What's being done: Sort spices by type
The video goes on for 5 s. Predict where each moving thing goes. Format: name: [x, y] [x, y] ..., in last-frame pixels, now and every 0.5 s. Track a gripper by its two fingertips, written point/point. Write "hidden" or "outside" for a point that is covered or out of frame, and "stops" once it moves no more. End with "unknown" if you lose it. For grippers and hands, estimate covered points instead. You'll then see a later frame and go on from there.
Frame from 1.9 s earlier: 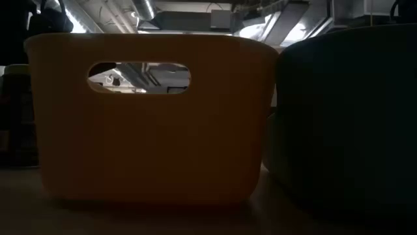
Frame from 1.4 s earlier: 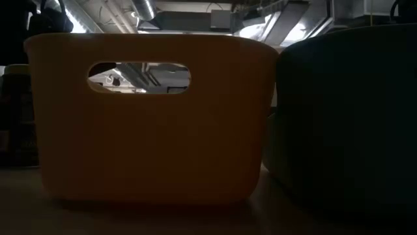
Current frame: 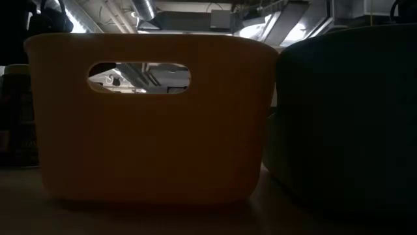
left gripper: [116, 65]/[108, 65] [116, 65]/[108, 65] [119, 60]/[109, 59] [107, 17]/[85, 16] [103, 75]/[59, 75] [83, 101]/[42, 101] [88, 110]/[46, 110] [94, 111]/[52, 111] [98, 113]/[55, 113] [101, 114]/[59, 114] [101, 117]/[60, 117]

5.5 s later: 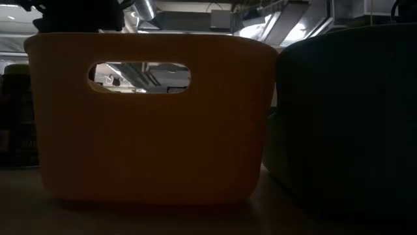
left gripper: [101, 121]/[62, 121] [99, 123]/[62, 123] [98, 124]/[62, 124] [98, 124]/[62, 124] [98, 124]/[62, 124] [99, 124]/[63, 124] [99, 126]/[65, 126] [101, 126]/[65, 126] [99, 126]/[66, 126] [96, 127]/[68, 127] [94, 127]/[69, 127]

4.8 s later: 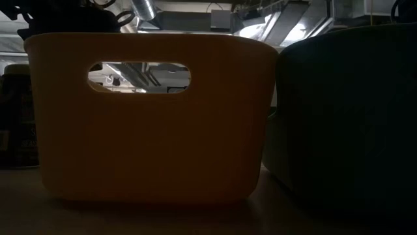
dark green spice bottle: hidden hidden hidden hidden hidden [142, 79] [165, 78] hidden hidden hidden hidden
left gripper: [94, 127]/[68, 127] [94, 126]/[69, 126] [93, 125]/[70, 125] [95, 121]/[72, 121] [113, 98]/[90, 98] [150, 69]/[128, 70] [173, 84]/[150, 87] [173, 113]/[150, 116] [173, 113]/[154, 113] [173, 93]/[163, 88] [150, 59]/[132, 80]

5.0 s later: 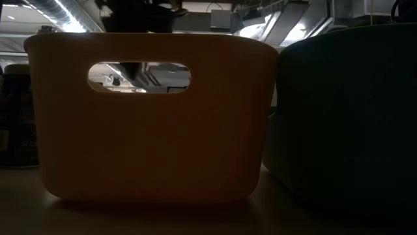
black seasoning jar with yellow lid: [21, 116] [21, 116] [21, 116] [21, 116] [21, 116] [21, 116] [21, 116] [21, 116] [21, 116] hidden [117, 36]
left gripper: [150, 59]/[132, 80] [92, 36]/[58, 39] [63, 25]/[25, 19] [69, 33]/[34, 28] [71, 43]/[36, 38] [68, 62]/[29, 55] [68, 69]/[31, 60] [55, 127]/[5, 134] [49, 127]/[7, 134] [81, 101]/[46, 104] [134, 33]/[103, 36]

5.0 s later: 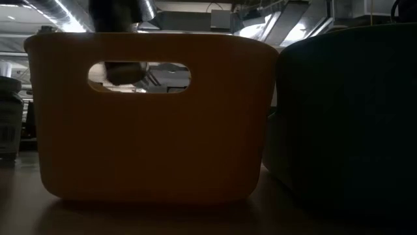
black seasoning jar with yellow lid: [117, 36] [140, 41] [163, 47] [148, 67] [153, 86] [157, 104] [158, 108] stops
left gripper: [134, 33]/[103, 36] [153, 31]/[124, 37] [173, 29]/[145, 38] [162, 57]/[132, 63] [167, 80]/[137, 84] [173, 99]/[140, 102] [179, 71]/[143, 80] [169, 48]/[132, 56] [148, 50]/[110, 51] [126, 84]/[98, 77] [128, 110]/[97, 103]

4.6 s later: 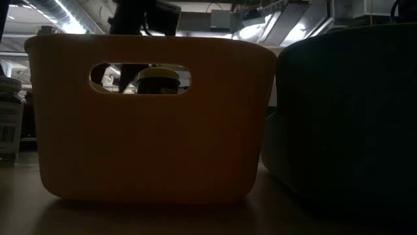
small reddish spice jar: hidden hidden hidden hidden hidden hidden hidden [182, 48] [197, 38] [209, 23] [212, 15]
left gripper: [121, 93]/[96, 85] [130, 114]/[98, 108] [134, 124]/[108, 121] [135, 124]/[111, 122] [136, 124]/[115, 123] [147, 109]/[129, 110] [165, 85]/[150, 86] [182, 61]/[171, 63] [203, 37]/[193, 41] [215, 20]/[205, 25] [218, 12]/[208, 18]
right gripper: outside outside outside outside outside outside outside [299, 34]/[299, 22] [271, 32]/[269, 18] [234, 24]/[230, 9] [215, 17]/[212, 3]

